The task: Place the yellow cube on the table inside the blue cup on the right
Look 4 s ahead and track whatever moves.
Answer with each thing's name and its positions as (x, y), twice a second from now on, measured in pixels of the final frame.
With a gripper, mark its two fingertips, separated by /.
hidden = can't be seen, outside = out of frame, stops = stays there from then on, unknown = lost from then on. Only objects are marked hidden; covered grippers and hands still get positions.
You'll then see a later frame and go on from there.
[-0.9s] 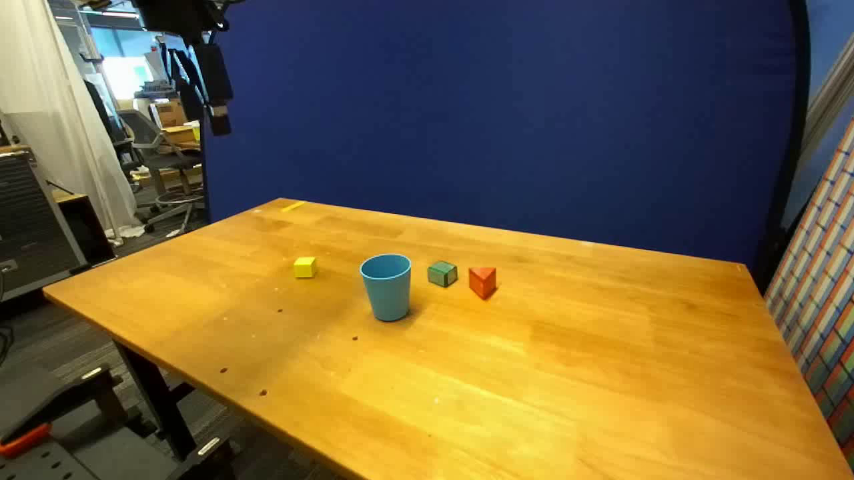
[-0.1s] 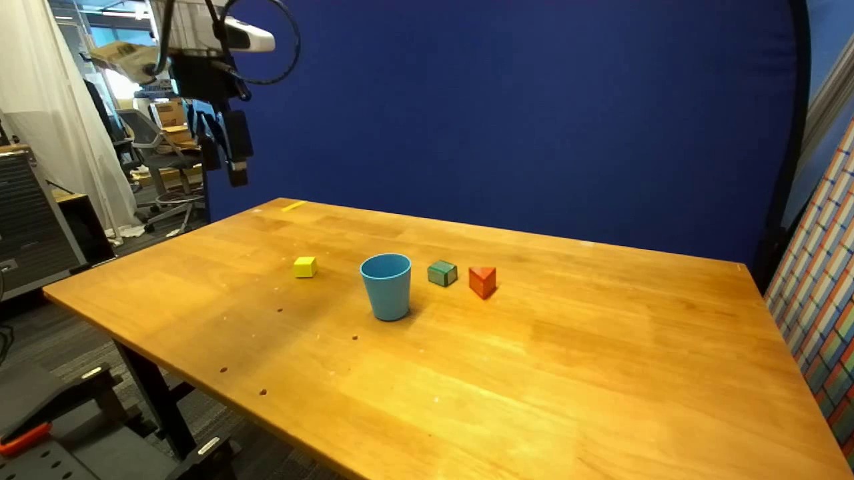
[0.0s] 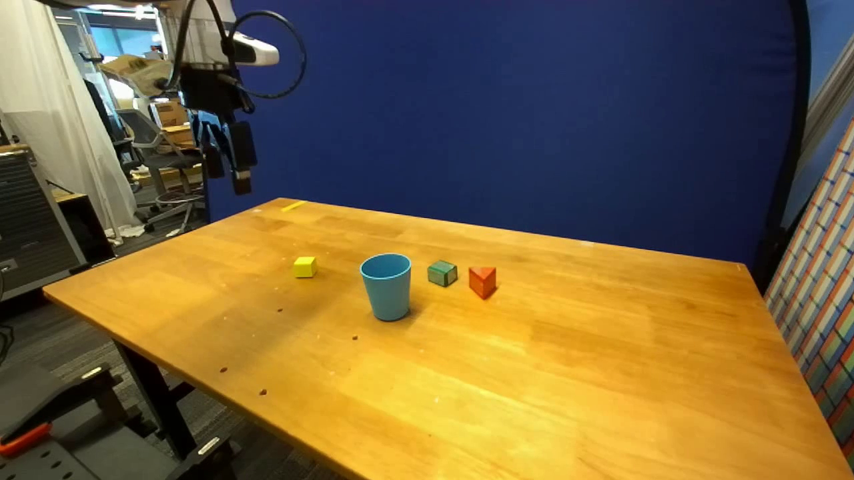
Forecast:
yellow cube: (306, 267) (306, 267) (306, 267) (306, 267) (306, 267) (306, 265) (335, 242) (383, 201) (383, 235)
gripper: (243, 193)/(218, 178) (269, 222)/(243, 208) (293, 243)/(266, 229) (319, 257)/(290, 243) (322, 271)/(294, 257) (312, 277)/(296, 270) (346, 249)/(331, 243) (394, 209)/(380, 204) (392, 251)/(381, 242)

